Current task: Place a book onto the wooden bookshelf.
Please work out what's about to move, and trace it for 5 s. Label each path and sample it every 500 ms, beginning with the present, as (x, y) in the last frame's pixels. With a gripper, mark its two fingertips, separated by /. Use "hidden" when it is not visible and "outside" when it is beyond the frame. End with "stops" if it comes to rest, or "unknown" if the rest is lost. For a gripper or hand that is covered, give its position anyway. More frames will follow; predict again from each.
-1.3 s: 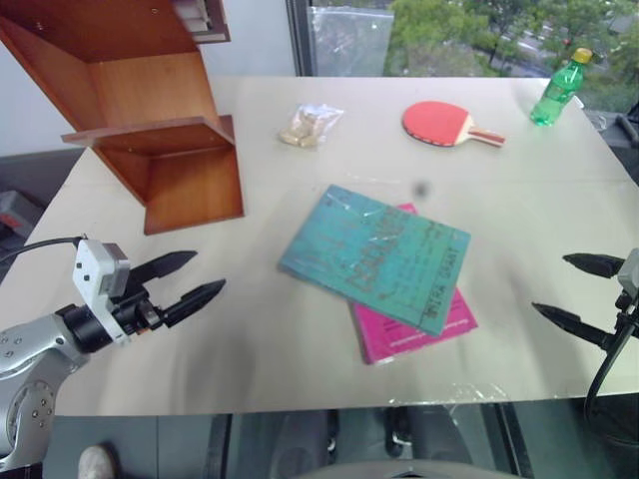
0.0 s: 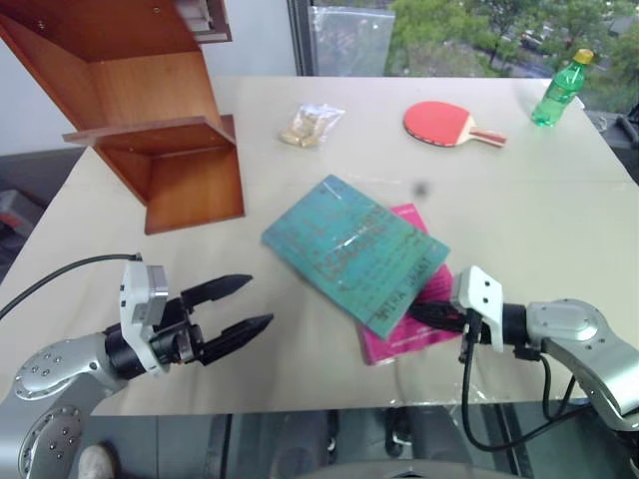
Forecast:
teal book: (356, 251) (359, 251) (365, 250) (346, 240) (340, 121) (285, 29) (181, 51) (141, 84) (147, 104) (159, 107) (155, 105)
left gripper: (253, 277)/(274, 315) (289, 295)/(301, 305) (334, 279)/(340, 270) (333, 257)/(338, 247) (299, 141)/(310, 149) (232, 34)/(246, 52) (144, 36)/(155, 60) (107, 58)/(122, 96) (106, 67)/(128, 122) (227, 125)/(247, 147) (293, 124)/(300, 119)
right gripper: (401, 302)/(405, 310) (437, 280)/(430, 328) (454, 263)/(438, 329) (453, 253)/(434, 317) (440, 240)/(420, 300) (421, 230)/(400, 287) (410, 213)/(388, 270) (411, 191)/(386, 248) (417, 169)/(389, 226) (432, 167)/(402, 224) (451, 161)/(415, 216)

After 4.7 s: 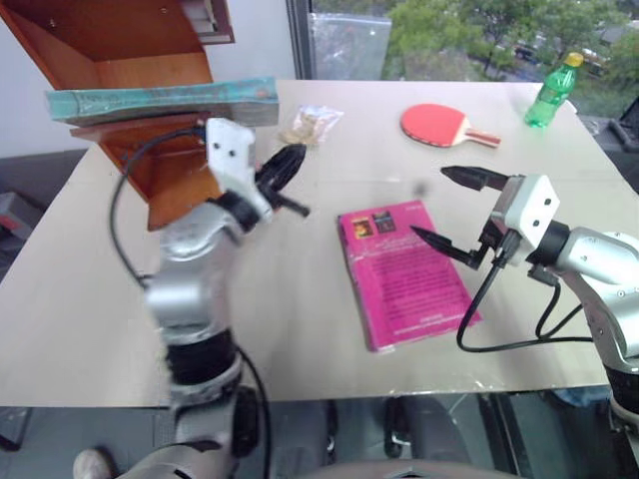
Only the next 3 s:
teal book: (165, 106) (148, 104) (146, 106) (146, 106) (146, 106) (143, 110) (149, 108)
left gripper: (294, 148)/(305, 146) (293, 108)/(297, 102) (298, 128)/(300, 122) (269, 160)/(290, 165) (240, 193)/(280, 209) (151, 188)/(193, 198) (132, 169)/(174, 178)
right gripper: (440, 170)/(409, 226) (458, 156)/(419, 210) (456, 137)/(413, 194) (479, 185)/(442, 234) (502, 233)/(471, 275) (546, 255)/(513, 296) (542, 247)/(510, 290)

